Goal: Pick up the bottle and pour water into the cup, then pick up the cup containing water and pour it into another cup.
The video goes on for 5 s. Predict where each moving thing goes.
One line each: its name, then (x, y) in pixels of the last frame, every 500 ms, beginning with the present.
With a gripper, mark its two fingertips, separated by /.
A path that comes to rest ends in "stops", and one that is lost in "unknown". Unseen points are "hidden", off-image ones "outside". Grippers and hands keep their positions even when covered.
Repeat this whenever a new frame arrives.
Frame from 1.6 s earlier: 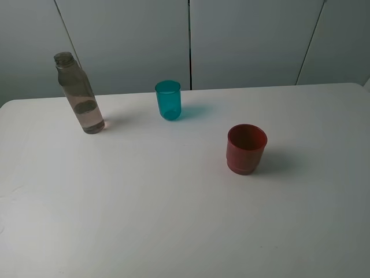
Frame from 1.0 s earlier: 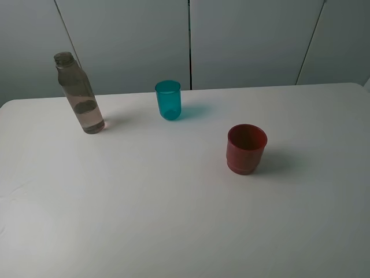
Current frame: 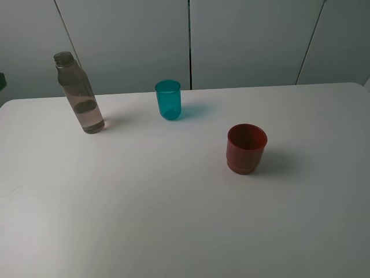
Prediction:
smoky transparent bottle: (80, 94) (80, 94) (80, 94) (80, 94) (80, 94) (80, 94) (80, 94) (80, 94) (78, 88) (77, 71) (86, 65)
black robot gripper: (4, 76)/(0, 74) (36, 92)/(12, 89) (64, 105)/(28, 101) (84, 112)/(54, 106) (94, 107)/(65, 103) (103, 103)/(74, 99) (103, 103)/(74, 99) (101, 102)/(76, 99) (100, 96)/(74, 93) (100, 81)/(72, 76) (108, 78)/(79, 69)

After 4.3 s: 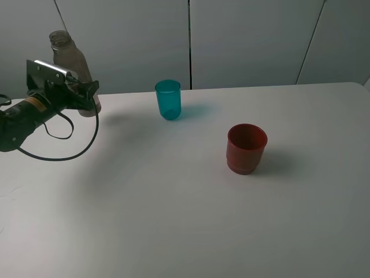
smoky transparent bottle: (75, 75) (81, 64) (95, 67) (103, 70) (107, 73) (111, 76) (116, 79) (121, 82) (124, 85) (120, 87) (116, 86)
black robot gripper: (98, 84)/(71, 81) (104, 76)/(75, 69) (113, 81)/(86, 70) (118, 85)/(93, 71) (119, 88)/(97, 73) (121, 91)/(100, 74) (123, 94)/(105, 76) (126, 98)/(110, 77) (128, 100)/(114, 78) (124, 103)/(112, 79) (120, 101)/(110, 76)

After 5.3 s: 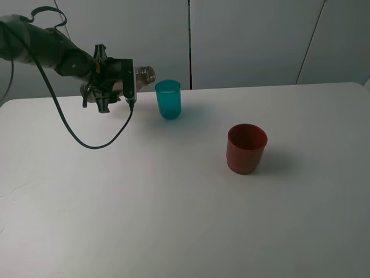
smoky transparent bottle: (116, 85) (117, 80) (120, 78) (118, 76) (118, 76) (118, 76) (118, 75) (120, 73) (122, 71) (123, 69) (124, 68)
black robot gripper: (120, 100)/(110, 75) (119, 96)/(112, 70) (121, 94)/(116, 67) (118, 92)/(115, 65) (118, 92)/(116, 64) (117, 92)/(116, 64) (117, 91)/(117, 63) (118, 89)/(119, 61) (120, 87)/(122, 58) (121, 85)/(124, 56) (120, 84)/(125, 55)

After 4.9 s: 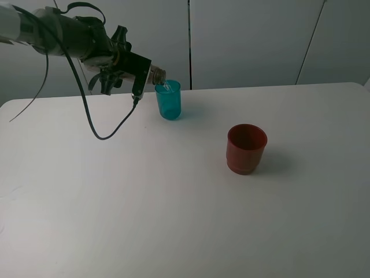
smoky transparent bottle: (123, 68) (126, 67) (128, 66) (131, 63) (133, 62) (134, 60) (135, 59) (135, 57) (137, 59) (137, 61) (139, 45)
black robot gripper: (120, 85)/(124, 55) (121, 83)/(127, 54) (122, 82)/(129, 53) (123, 80)/(134, 50) (124, 78)/(136, 48) (124, 76)/(139, 47) (124, 75)/(140, 46) (124, 74)/(140, 45) (128, 76)/(139, 45) (133, 79)/(137, 47) (142, 62)/(132, 36)

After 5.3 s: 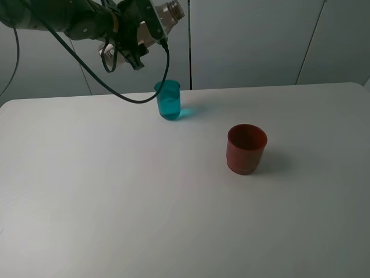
smoky transparent bottle: (140, 35) (129, 25) (98, 34) (63, 54) (63, 83) (64, 98) (63, 98) (62, 100) (59, 102) stops
black robot gripper: (147, 52)/(129, 29) (146, 35)/(120, 22) (120, 43)/(84, 39) (86, 65)/(51, 61) (84, 90)/(54, 88) (84, 103)/(57, 102) (87, 104)/(56, 102) (89, 104)/(56, 101) (84, 103)/(50, 100) (73, 101)/(38, 98) (61, 99)/(25, 95)

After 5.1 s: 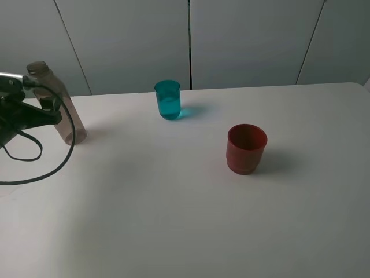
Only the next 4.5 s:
black robot gripper: (59, 99)/(23, 94) (52, 75)/(11, 69) (88, 67)/(45, 62) (127, 79)/(93, 73) (149, 92)/(120, 86) (162, 104)/(136, 95) (173, 106)/(148, 98) (181, 107)/(157, 98) (184, 103)/(161, 95) (187, 102)/(162, 93)

